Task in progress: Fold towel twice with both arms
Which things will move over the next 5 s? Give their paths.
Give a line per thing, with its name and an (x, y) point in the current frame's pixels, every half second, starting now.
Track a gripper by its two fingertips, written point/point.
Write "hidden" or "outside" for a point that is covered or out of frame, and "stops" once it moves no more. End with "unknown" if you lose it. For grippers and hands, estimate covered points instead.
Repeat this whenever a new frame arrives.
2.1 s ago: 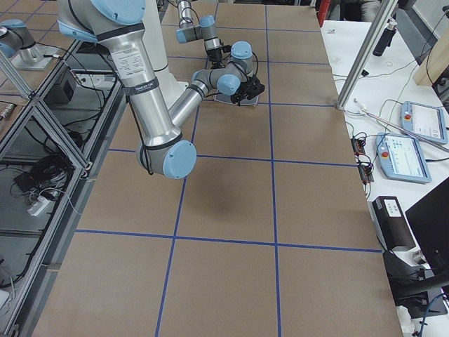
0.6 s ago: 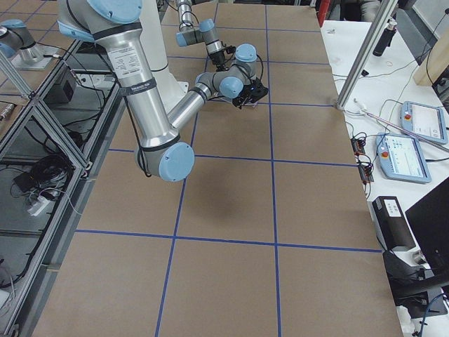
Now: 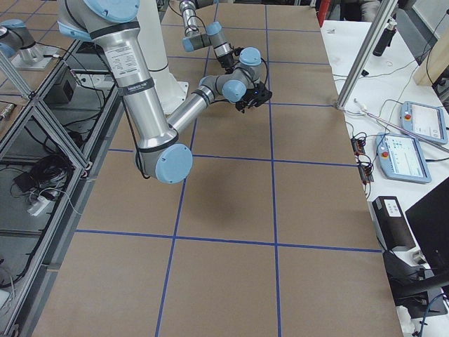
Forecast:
robot's left gripper: (242, 88)/(242, 88) (255, 89)/(255, 89) (262, 91)/(262, 91) (269, 94)/(270, 94) (271, 88)/(281, 87) (268, 84)/(278, 83) (266, 74)/(276, 73) stops
robot's right gripper: (258, 103)/(244, 113) (260, 107)/(246, 117) (259, 108)/(246, 117) (259, 108)/(245, 118) (259, 108)/(246, 118) (261, 107)/(247, 117) (267, 105)/(254, 116) (275, 102)/(263, 112) (270, 103)/(259, 112) stops

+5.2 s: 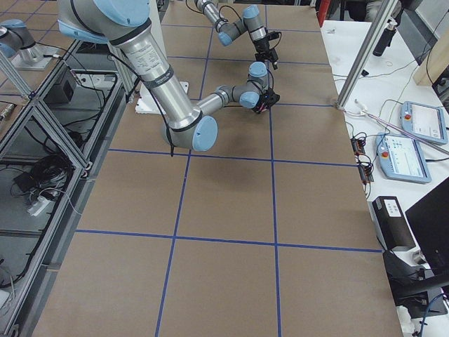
robot's right gripper: (267, 106)/(259, 112) (267, 106)/(260, 112) (267, 106)/(261, 111) (264, 107)/(264, 108) (262, 102)/(262, 102) (256, 99)/(256, 99) (254, 101)/(253, 102) (258, 95)/(249, 102) (257, 91)/(245, 101) (252, 90)/(240, 100) (250, 92)/(239, 101)

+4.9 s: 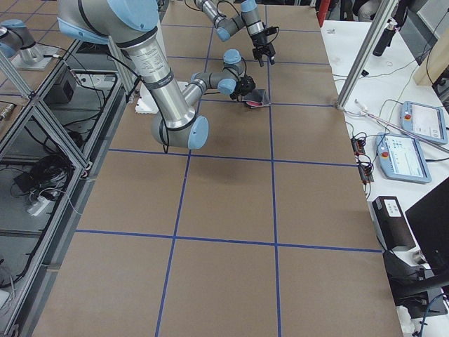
robot's right gripper: (250, 92)/(238, 100) (250, 94)/(240, 102) (249, 96)/(242, 101) (246, 98)/(245, 98) (247, 97)/(246, 98) (253, 96)/(252, 97) (257, 96)/(256, 97) (258, 98)/(256, 99) (259, 99)/(252, 104) (261, 96)/(249, 106) (273, 96)/(261, 106)

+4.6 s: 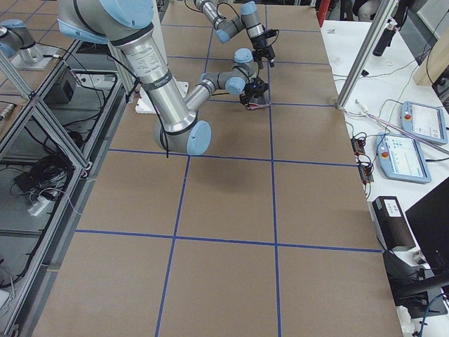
robot's left gripper: (263, 69)/(272, 68) (266, 75)/(276, 74) (262, 88)/(271, 87) (260, 92)/(268, 91) (262, 90)/(270, 91) (262, 91)/(270, 91) (262, 90)/(269, 91) (266, 78)/(274, 78) (270, 49)/(276, 50) (270, 26)/(270, 32) (265, 13)/(263, 20)
robot's right gripper: (263, 96)/(251, 106) (277, 97)/(265, 107) (292, 108)/(280, 119) (295, 113)/(283, 124) (295, 114)/(283, 125) (294, 117)/(282, 128) (294, 117)/(282, 128) (297, 115)/(285, 127) (301, 124)/(290, 138) (299, 144)/(291, 161) (291, 171)/(292, 191)

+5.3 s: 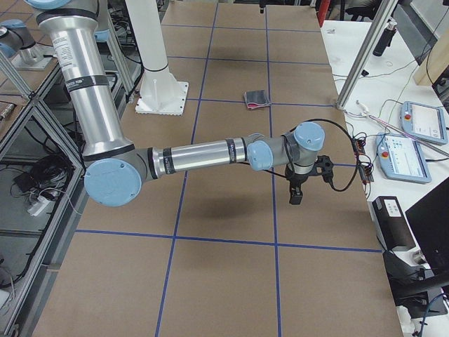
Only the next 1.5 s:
robot's right gripper: (289, 182)/(292, 203) (279, 189)/(282, 211) (274, 190)/(276, 212) (273, 190)/(276, 212)

